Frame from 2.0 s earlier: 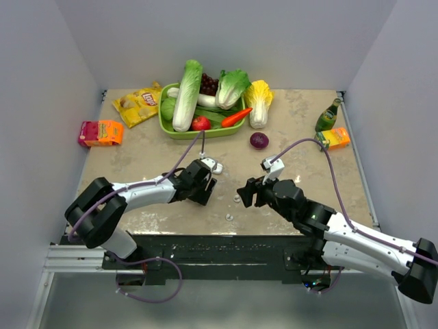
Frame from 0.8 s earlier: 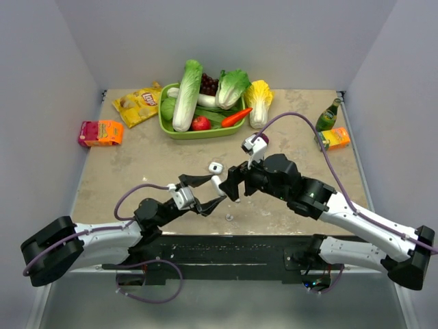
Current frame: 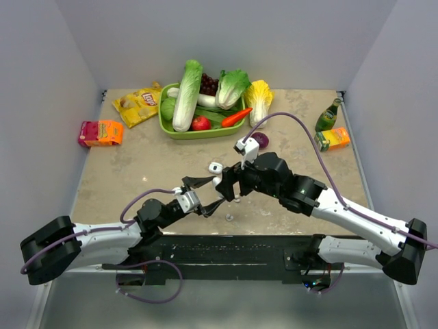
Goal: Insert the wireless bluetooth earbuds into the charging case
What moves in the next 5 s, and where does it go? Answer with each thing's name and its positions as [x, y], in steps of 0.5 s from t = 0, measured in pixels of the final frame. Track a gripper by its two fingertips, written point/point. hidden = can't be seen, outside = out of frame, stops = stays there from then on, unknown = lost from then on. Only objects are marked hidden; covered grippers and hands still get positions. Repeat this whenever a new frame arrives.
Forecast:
white charging case: [219, 186] [218, 186] [218, 186] [218, 186] [218, 186] [218, 186] [218, 186] [219, 186] [220, 186] [224, 184] [229, 178]
robot's left gripper: [217, 178]/[227, 196] [216, 177]/[227, 195] [214, 177]/[225, 195] [214, 177]/[225, 195] [214, 177]/[225, 195] [214, 177]/[225, 196] [214, 177]/[225, 196] [213, 177]/[225, 196] [214, 178]/[225, 197] [217, 174]/[229, 192] [210, 171]/[228, 191]
robot's right gripper: [217, 187]/[235, 174] [218, 185]/[237, 172] [222, 180]/[243, 169] [221, 177]/[239, 165] [218, 180]/[236, 170] [220, 179]/[237, 169] [219, 178]/[227, 172] [219, 178]/[224, 175] [223, 179]/[223, 179] [227, 174]/[228, 173] [232, 161]/[233, 161]

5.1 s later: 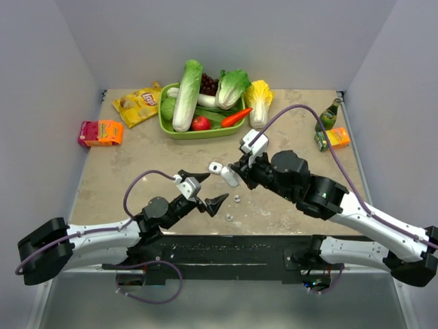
white charging case: [230, 176] hidden hidden hidden hidden hidden hidden [222, 188] [221, 190] [220, 193] [217, 197]
robot's left gripper: [210, 173]/[228, 193] [222, 167]/[234, 188] [231, 171]/[240, 193] [239, 173]/[244, 192] [241, 177]/[244, 192] [242, 181]/[243, 188] [237, 188]/[238, 195] [230, 189]/[231, 197] [228, 191]/[228, 199] [226, 192]/[226, 200] [224, 197]/[224, 206]
robot's right gripper: [233, 165]/[233, 164] [246, 164]/[246, 164] [244, 167]/[244, 167] [240, 169]/[241, 169] [239, 170]/[240, 170] [239, 170]/[240, 170] [234, 176]/[234, 176] [229, 181]/[238, 171] [227, 183]/[242, 166] [219, 191]/[228, 177] [220, 189]/[229, 176]

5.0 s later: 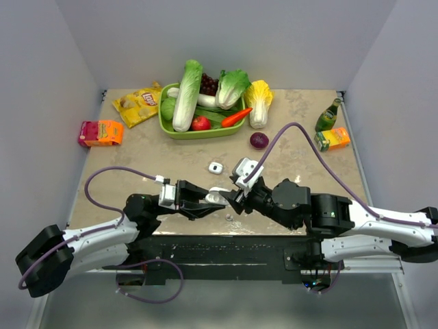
white charging case: [218, 197] [214, 198] [205, 195] [196, 193] [198, 193] stops
robot's left gripper: [224, 197]/[224, 205] [221, 198]/[221, 206] [211, 195]/[213, 202] [203, 192]/[205, 199] stops
robot's right gripper: [220, 189]/[229, 176] [226, 188]/[241, 170] [232, 190]/[245, 184] [224, 211]/[229, 209] [221, 218]/[227, 214] [221, 218]/[228, 214] [225, 217]/[231, 213] [220, 216]/[231, 209] [219, 223]/[229, 215] [219, 222]/[229, 214] [224, 217]/[231, 212]

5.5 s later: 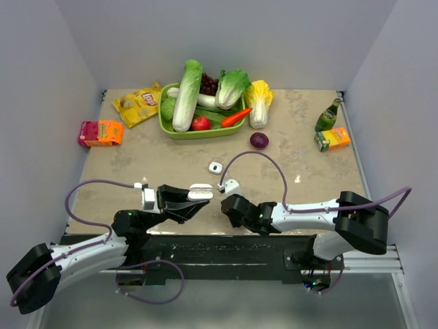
white charging case: [200, 193] [200, 193] [202, 192] [205, 201] [209, 214] [213, 222] [214, 225] [214, 227] stops
white earbud: hidden hidden [235, 203] [233, 213] [229, 227] [225, 233] [224, 236] [223, 237] stops
robot's left gripper: [207, 192]/[208, 199] [207, 192]/[208, 199] [212, 193]/[213, 199] [206, 199]/[206, 207] [217, 219]/[216, 226] [218, 226]/[216, 233] [219, 230]/[217, 237] stops
robot's right gripper: [229, 215]/[233, 213] [236, 209]/[236, 209] [236, 205]/[236, 205] [238, 218]/[238, 218] [233, 229]/[233, 229] [226, 234]/[226, 234] [224, 235]/[224, 235] stops

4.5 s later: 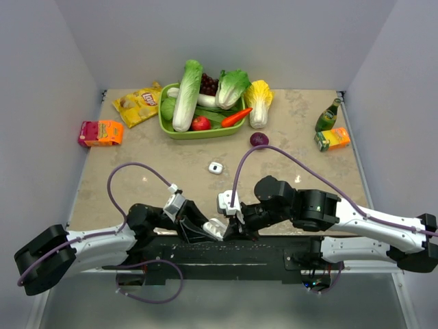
white charging case: [215, 229] [214, 229] [214, 229] [216, 225] [211, 218] [205, 211] [198, 204] [193, 199] stops
white earbud: [220, 238] [220, 237] [220, 236] [220, 232] [217, 224] [212, 215] [205, 207] [200, 202] stops
robot's left gripper: [220, 232]/[218, 239] [220, 232]/[217, 239] [220, 233]/[218, 239] [221, 229]/[219, 236] [217, 224]/[216, 232] [212, 210]/[211, 217] [204, 200]/[205, 207] [202, 199]/[202, 207] stops
robot's right gripper: [223, 238]/[223, 238] [224, 237]/[224, 237] [223, 236]/[223, 236] [224, 241]/[223, 230] [245, 201]/[254, 187] [244, 199]/[251, 197] [229, 199]/[237, 196] [233, 199]/[233, 199] [236, 203]/[236, 203] [242, 198]/[242, 198] [237, 200]/[237, 200]

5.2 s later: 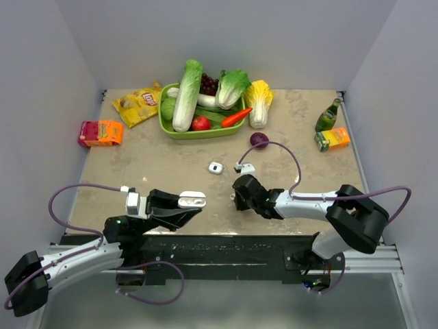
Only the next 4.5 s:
white charging case: [192, 199] [192, 199] [192, 199] [192, 199] [192, 199] [193, 199] [193, 199] [197, 200] [212, 208] [220, 216]
white earbud: [198, 202] [199, 202] [199, 202] [198, 202] [199, 202] [200, 202] [199, 202] [204, 203] [219, 212] [225, 221]
white earbud: [233, 197] hidden hidden [230, 195] hidden hidden hidden hidden [233, 193] [222, 211]
robot's left gripper: [201, 199]/[201, 207] [202, 199]/[202, 207] [202, 199]/[202, 207] [201, 199]/[201, 207] [202, 199]/[202, 207] [202, 199]/[202, 207] [202, 199]/[202, 207] [202, 198]/[203, 206] [220, 211]/[220, 218] [228, 218]/[226, 225]
robot's right gripper: [235, 200]/[235, 200] [224, 196]/[224, 196] [227, 187]/[231, 186] [230, 193]/[237, 191] [226, 194]/[233, 192] [227, 194]/[229, 193] [226, 193]/[226, 193] [238, 169]/[238, 168] [235, 191]/[235, 191] [223, 212]/[223, 212]

